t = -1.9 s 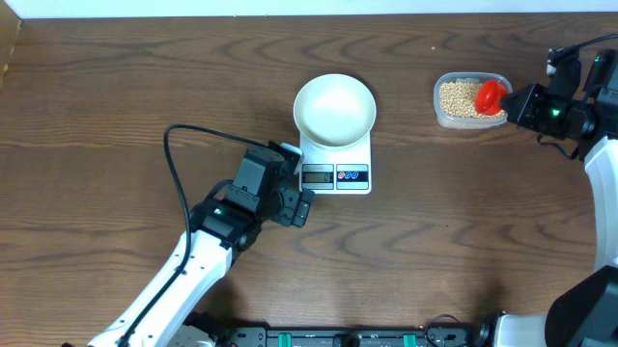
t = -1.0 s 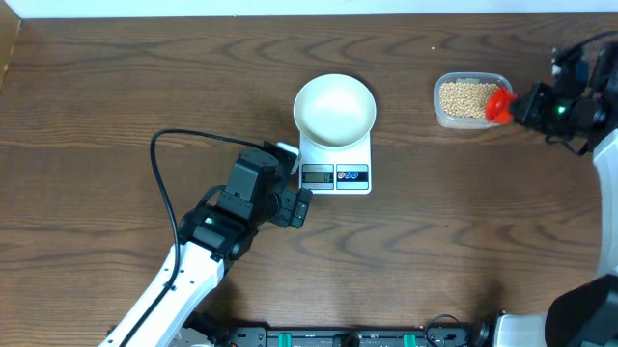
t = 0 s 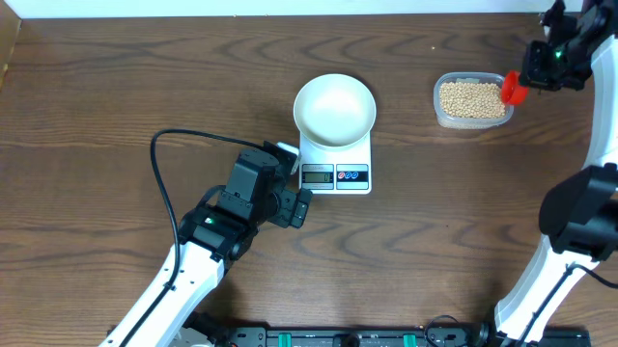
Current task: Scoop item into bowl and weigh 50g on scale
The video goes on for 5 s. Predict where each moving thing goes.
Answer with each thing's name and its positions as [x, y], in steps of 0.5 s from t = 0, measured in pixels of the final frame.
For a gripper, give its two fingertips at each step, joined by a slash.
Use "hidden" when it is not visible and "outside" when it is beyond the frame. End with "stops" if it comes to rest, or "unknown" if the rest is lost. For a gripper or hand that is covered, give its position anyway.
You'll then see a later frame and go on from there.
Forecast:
red measuring scoop: [519, 86] [504, 96] [487, 98] [482, 100] [480, 101] [482, 102] [486, 101] [490, 96] [498, 91] [494, 91] [475, 81]
portion of beige soybeans: [472, 99] [472, 99] [472, 99] [471, 99] [470, 99] [472, 100] [475, 99] [480, 94] [489, 88] [484, 87] [464, 77]
robot's right gripper: [522, 81]/[522, 81] [505, 92]/[505, 92] [480, 99]/[480, 99] [476, 100]/[476, 100] [479, 104]/[479, 104] [485, 107]/[485, 107] [495, 105]/[495, 105] [499, 98]/[499, 98] [511, 96]/[511, 96] [504, 98]/[504, 98] [500, 85]/[500, 85]

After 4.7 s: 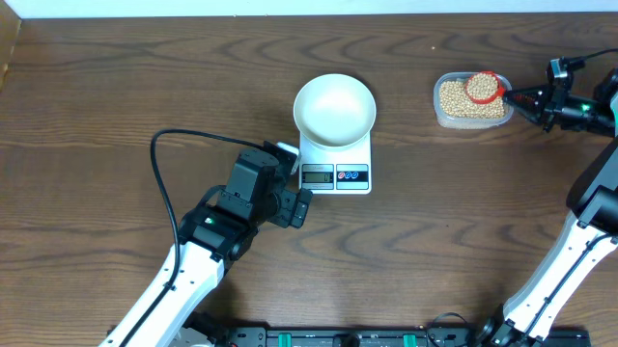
red measuring scoop: [492, 91] [464, 75] [428, 62] [371, 73] [353, 92] [347, 93] [346, 96] [346, 91] [346, 83] [345, 84] [350, 83]
portion of beige soybeans: [482, 87] [453, 71] [417, 60] [360, 73] [341, 97] [333, 106] [332, 118] stops
robot's right gripper: [505, 95]/[505, 95] [485, 81]/[485, 81] [439, 64]/[439, 64] [381, 78]/[381, 78] [356, 104]/[356, 104] [354, 95]/[354, 95] [350, 101]/[350, 101] [350, 94]/[350, 94] [350, 84]/[350, 84] [351, 87]/[351, 87] [355, 87]/[355, 87]

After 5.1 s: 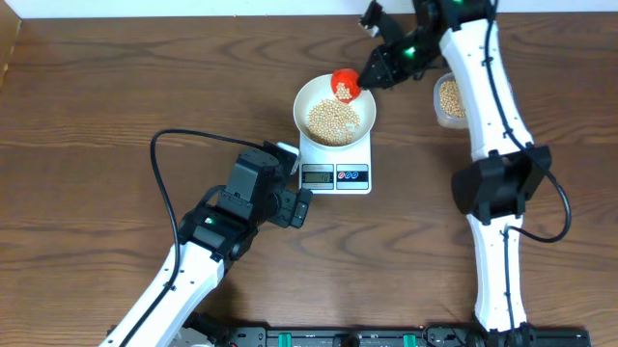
red measuring scoop: [351, 83] [348, 86] [345, 88] [346, 88] [348, 89] [344, 91] [343, 91] [341, 88] [352, 77] [356, 73] [390, 68]
robot's right gripper: [361, 84]/[361, 84] [363, 82]/[363, 82] [353, 91]/[353, 91] [351, 94]/[351, 94] [353, 91]/[353, 91] [349, 93]/[349, 93] [348, 94]/[348, 94] [345, 91]/[345, 91] [365, 77]/[365, 77] [366, 75]/[366, 75] [419, 55]/[419, 55]

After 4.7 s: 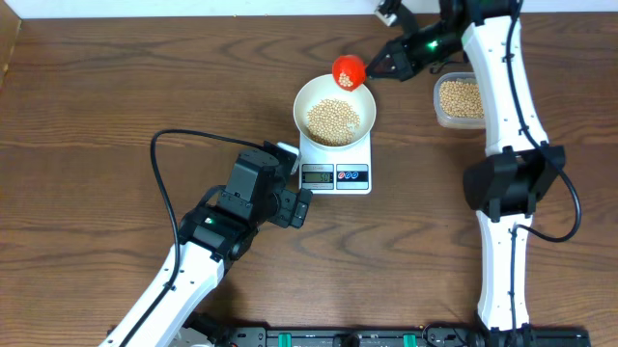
red measuring scoop: [356, 72] [413, 66] [469, 59] [525, 52] [519, 66] [513, 80] [517, 84] [503, 83] [490, 82] [493, 75] [495, 69]
robot's right gripper: [370, 72]/[370, 72] [472, 41]/[472, 41] [546, 28]/[546, 28] [534, 57]/[534, 57] [512, 79]/[512, 79] [510, 82]/[510, 82] [512, 79]/[512, 79] [500, 77]/[500, 77] [489, 77]/[489, 77] [505, 76]/[505, 76] [497, 69]/[497, 69]

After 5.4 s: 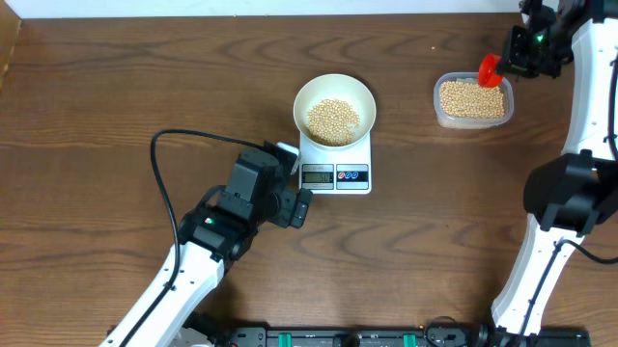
red measuring scoop: [495, 69] [511, 64] [517, 61] [520, 67] [507, 86] [489, 106] [488, 113] stops
robot's right gripper: [498, 69]/[498, 69] [513, 66]/[513, 66] [522, 61]/[522, 61] [524, 72]/[524, 72] [498, 91]/[499, 92] [474, 91]/[497, 109] [472, 105]/[500, 130] [485, 112]/[521, 133] [482, 137]/[525, 151] [486, 155]/[534, 165] [493, 151]/[543, 162]

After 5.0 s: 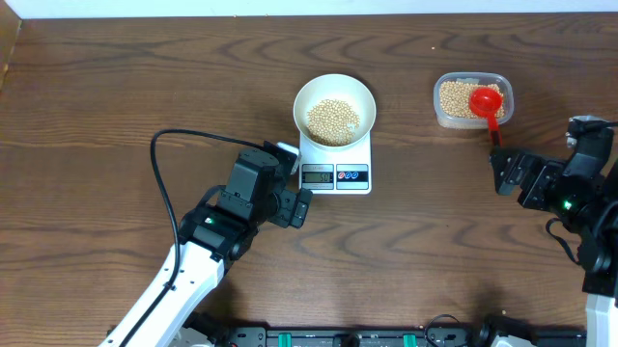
robot's left gripper: [269, 175]/[309, 194] [269, 175]/[309, 194] [269, 175]/[309, 194] [269, 175]/[309, 194] [269, 175]/[309, 194] [269, 175]/[309, 194] [269, 175]/[309, 194] [213, 158]/[260, 171] [178, 185]/[227, 190] [171, 195]/[220, 195] [171, 195]/[220, 195]
robot's right gripper: [493, 151]/[543, 162] [479, 172]/[540, 163] [465, 192]/[523, 181] [455, 198]/[510, 187] stops

